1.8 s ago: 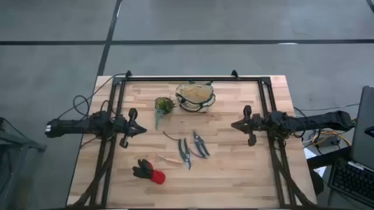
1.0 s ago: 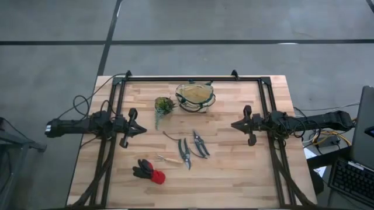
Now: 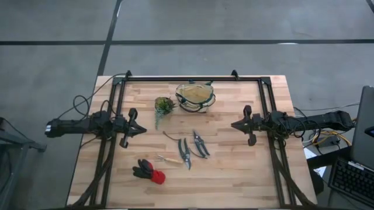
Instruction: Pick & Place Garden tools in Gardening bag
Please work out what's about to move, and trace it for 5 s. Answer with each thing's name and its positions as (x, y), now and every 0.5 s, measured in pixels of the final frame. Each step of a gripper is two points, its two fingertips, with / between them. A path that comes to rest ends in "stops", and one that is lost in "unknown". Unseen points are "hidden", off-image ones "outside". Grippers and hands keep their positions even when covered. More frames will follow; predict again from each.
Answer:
right gripper: (231, 124)/(231, 125) (231, 124)/(231, 125) (231, 124)/(231, 125) (232, 123)/(232, 124) (233, 119)/(233, 121) (232, 116)/(232, 119) (227, 114)/(228, 121) (222, 113)/(222, 124) (220, 113)/(221, 126) (215, 120)/(217, 132) (206, 131)/(207, 142)

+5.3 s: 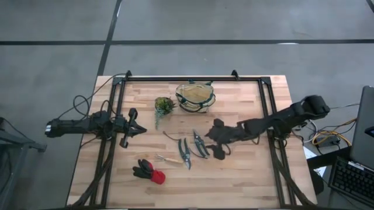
dark pruning snips: (200, 145) (200, 145) (199, 143) (199, 143) (199, 143) (200, 142) (199, 145) (198, 138) (199, 123) (201, 110) (203, 103)
right gripper: (205, 136)/(206, 146) (206, 138)/(203, 147) (205, 139)/(201, 147) (204, 139)/(201, 148) (203, 141)/(200, 149) (203, 141)/(200, 149) (201, 144)/(199, 148) (199, 138)/(198, 141) (201, 122)/(200, 125) (203, 110)/(202, 112) (205, 102)/(203, 105)

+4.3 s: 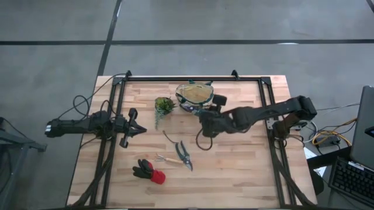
dark pruning snips: (200, 113) (202, 106) (204, 98) (204, 93) (203, 90) (200, 92) (198, 94) (196, 95) (196, 97) (196, 98) hidden
right gripper: (202, 113)/(201, 116) (204, 105)/(203, 108) (206, 98)/(204, 100) (205, 93)/(204, 96) (204, 90)/(203, 93) (201, 91)/(200, 94) (199, 93)/(198, 96) (198, 94)/(197, 97) (198, 92)/(196, 100) (198, 91)/(195, 101) (198, 89)/(195, 99)

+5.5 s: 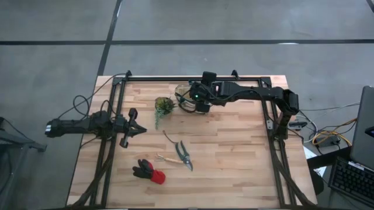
right gripper: (199, 87)/(196, 97) (196, 107)/(195, 117) (195, 120)/(193, 130) (193, 133)/(191, 143) (190, 141)/(187, 150) (188, 146)/(184, 156) (187, 148)/(183, 157) (187, 148)/(183, 157) (188, 149)/(184, 157) (187, 149)/(185, 156) (187, 150)/(186, 154)

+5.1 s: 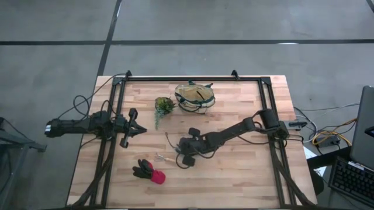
green-handled pruning shears: (189, 151) (189, 151) (201, 148) (211, 149) (199, 147) (193, 135) (201, 120) (202, 111) (200, 100) (199, 94) (198, 89)
right gripper: (187, 150)/(186, 153) (186, 149)/(187, 152) (198, 149)/(200, 151) (207, 153)/(210, 153) (195, 148)/(197, 150) (189, 134)/(191, 136) (198, 118)/(198, 121) (200, 110)/(199, 112) (198, 98)/(197, 101) (197, 92)/(196, 95) (196, 88)/(195, 90)

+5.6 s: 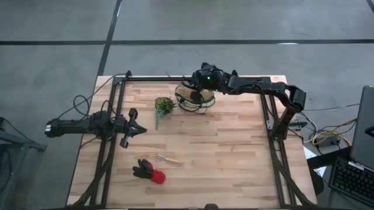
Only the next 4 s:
green-handled pruning shears: (196, 83) (198, 88) (199, 91) (199, 94) (197, 96) (196, 97) (195, 98) hidden hidden
right gripper: (195, 82)/(193, 85) (196, 87)/(195, 90) (197, 90)/(196, 93) (197, 92)/(196, 95) (195, 95)/(194, 98) (195, 94)/(193, 99) (195, 93)/(192, 100) (193, 93)/(191, 103) (190, 95)/(188, 105)

